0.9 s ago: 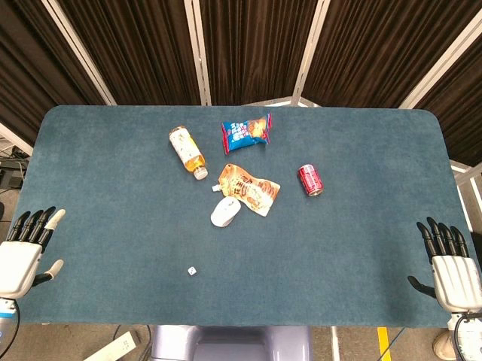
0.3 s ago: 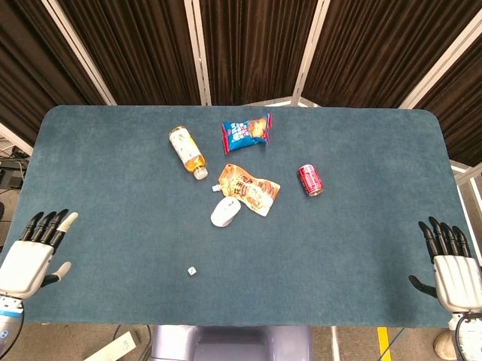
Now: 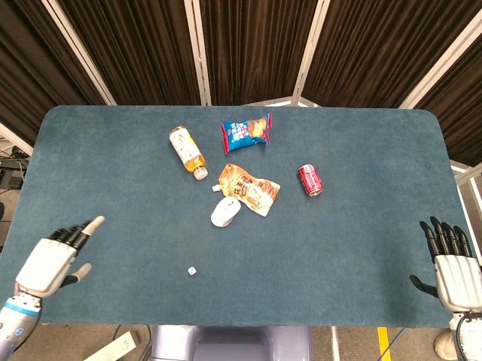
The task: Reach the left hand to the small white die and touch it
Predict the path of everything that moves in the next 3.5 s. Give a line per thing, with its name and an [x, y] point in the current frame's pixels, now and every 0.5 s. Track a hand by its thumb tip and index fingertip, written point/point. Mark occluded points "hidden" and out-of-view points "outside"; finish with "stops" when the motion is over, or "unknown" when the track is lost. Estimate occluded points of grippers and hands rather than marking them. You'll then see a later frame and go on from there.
left robot hand: [89, 265]/[102, 218] [126, 283]/[154, 254] [148, 290]/[176, 266] [163, 289]/[189, 267] [169, 293]/[194, 272] [163, 294]/[191, 272] [151, 296]/[178, 275] [132, 275]/[155, 241]
right robot hand: [412, 277]/[422, 223] [416, 275]/[428, 221] [420, 275]/[434, 220] [423, 274]/[437, 220] [423, 274]/[437, 220] [422, 275]/[436, 220] stops

